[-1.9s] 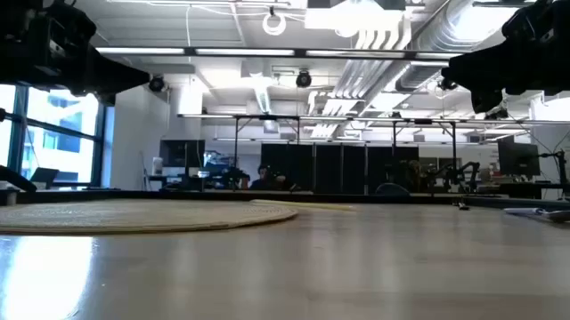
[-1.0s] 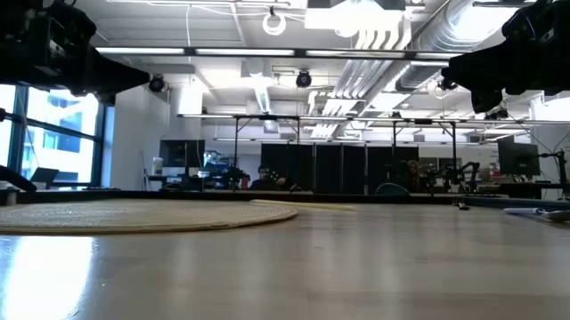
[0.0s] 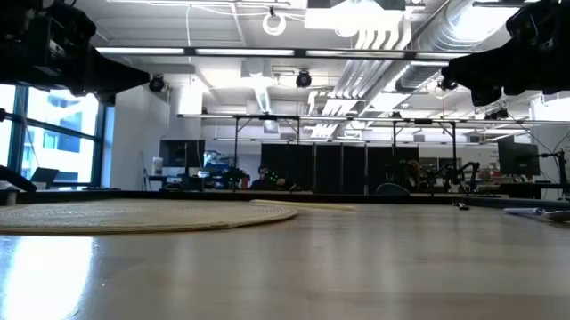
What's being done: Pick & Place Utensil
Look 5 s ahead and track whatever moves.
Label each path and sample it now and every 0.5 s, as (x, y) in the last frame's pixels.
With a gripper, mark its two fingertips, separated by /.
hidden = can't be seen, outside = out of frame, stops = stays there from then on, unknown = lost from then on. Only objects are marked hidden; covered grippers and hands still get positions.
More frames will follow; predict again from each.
robot's left gripper: (146, 82)/(146, 82) (146, 82)/(146, 82) (146, 82)/(146, 82) (146, 82)/(146, 82) (146, 82)/(146, 82) (146, 82)/(146, 82) (147, 70)/(147, 70) outside outside outside outside
robot's right gripper: (448, 64)/(442, 70) (447, 36)/(442, 47) (428, 52)/(423, 65) (416, 54)/(415, 66) (405, 91)/(408, 99) (374, 122)/(376, 124) (369, 126)/(367, 130) (385, 115)/(376, 118) (389, 101)/(378, 106) (385, 98)/(377, 104) (379, 100)/(375, 104)

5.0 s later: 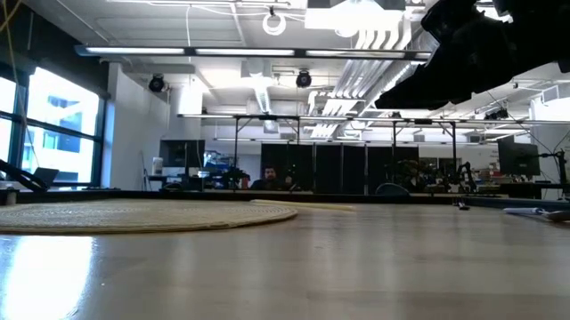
white ribbed bowl: hidden hidden hidden hidden hidden hidden hidden (0, 110) (85, 130) (144, 152) (148, 164)
robot's left gripper: outside outside outside outside outside outside outside outside (72, 93)/(72, 93) (147, 128)/(147, 128) (134, 153)/(134, 153)

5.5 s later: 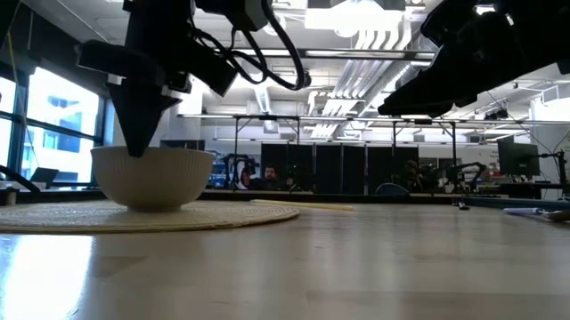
white ribbed bowl: (152, 177) (177, 164) (181, 169) (181, 177) (181, 177) (168, 174) (157, 175) (148, 176) stops
robot's left gripper: (138, 153)/(137, 153) (164, 116)/(163, 116) (145, 138)/(143, 139) (141, 138)/(138, 139) (146, 154)/(146, 157) (119, 162)/(117, 164) (115, 160)/(114, 163) (184, 102)/(186, 99) (224, 76)/(225, 71) (221, 71)/(221, 66) (190, 39)/(190, 34)
robot's right gripper: (383, 103)/(378, 111) (382, 113)/(380, 118) (382, 112)/(380, 117) (384, 112)/(380, 117) (384, 111)/(380, 118) (386, 110)/(381, 118) (386, 110)/(381, 118) (392, 123)/(387, 126) (488, 141)/(495, 139) (516, 173)/(532, 166) (517, 190)/(536, 185)

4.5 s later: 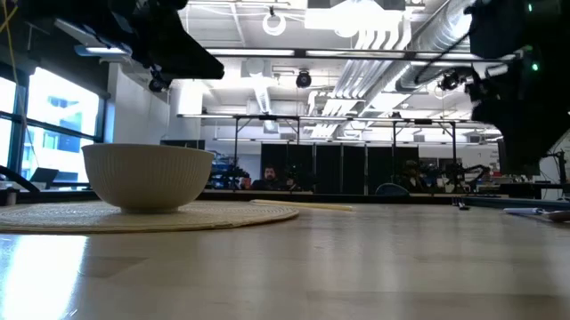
metal spoon with pale handle: (540, 213) (540, 213) (538, 213) (538, 213) (535, 213) (532, 213) (520, 211) (429, 157) (336, 122) (265, 80) (253, 56)
robot's left gripper: (221, 71)/(221, 66) (190, 39)/(190, 34) (183, 29)/(183, 24) (183, 30)/(183, 24) (183, 30)/(183, 24) (183, 30)/(183, 24) (183, 29)/(183, 24) (183, 30)/(183, 24) (183, 29)/(184, 23) (185, 37)/(185, 30) (200, 40)/(207, 15)
robot's right gripper: (516, 173)/(532, 166) (517, 190)/(536, 185) (534, 220)/(558, 219) (525, 221)/(543, 221) (520, 221)/(530, 221) (518, 221)/(528, 220) (504, 214)/(508, 214) (418, 157)/(421, 158) (317, 114)/(320, 116) (253, 80)/(256, 83) (250, 57)/(253, 59)

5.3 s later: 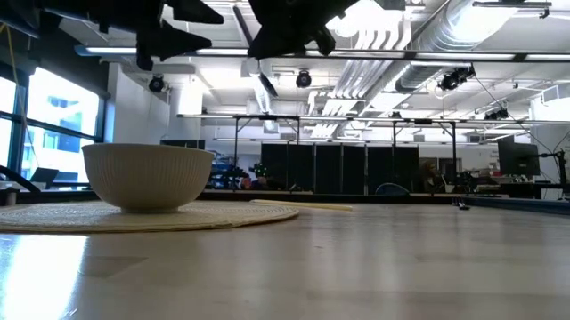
metal spoon with pale handle: (255, 52) (259, 50) (259, 50) (260, 52) (250, 55) (210, 73) (164, 94) (159, 122) (156, 141) (153, 153) (148, 161)
robot's left gripper: (211, 42)/(221, 20) (234, 40)/(248, 23) (241, 34)/(250, 18) (248, 26)/(249, 24) (242, 27)/(243, 25) (204, 26)/(204, 24) (180, 60)/(180, 57) (173, 98)/(174, 96) (168, 129)/(169, 127) (163, 136)/(166, 133) (161, 139)/(165, 134)
robot's right gripper: (250, 53)/(253, 54) (255, 51)/(258, 50) (255, 51)/(258, 50) (256, 53)/(259, 52) (249, 36)/(258, 37) (237, 13)/(250, 22) (231, 20)/(243, 31) (227, 20)/(238, 34) (230, 24)/(241, 36) (231, 26)/(243, 38) (232, 29)/(244, 40)

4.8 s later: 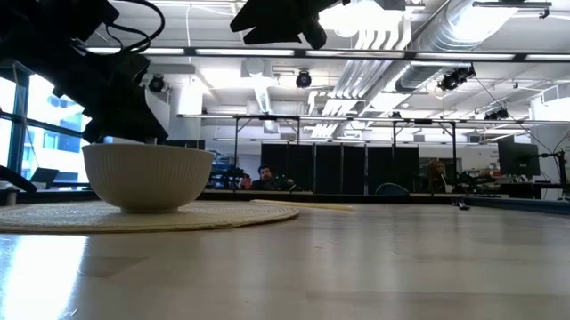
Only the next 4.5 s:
metal spoon with pale handle: (150, 158) (146, 164) (148, 158) (145, 168) (143, 172) stops
robot's left gripper: (160, 139)/(165, 134) (156, 143)/(160, 139) (156, 133)/(164, 124) (142, 136)/(150, 126) (131, 128)/(137, 118) (133, 116)/(139, 107) (134, 116)/(143, 106) (134, 116)/(143, 107) (132, 117)/(140, 106) (124, 119)/(130, 106)
robot's right gripper: (231, 27)/(243, 39) (234, 33)/(245, 43) (234, 33)/(246, 44) (234, 33)/(245, 44) (250, 36)/(260, 47) (356, 126)/(365, 124) (412, 146)/(418, 140) (435, 159)/(438, 155) (445, 172)/(445, 172) (463, 184)/(464, 184)

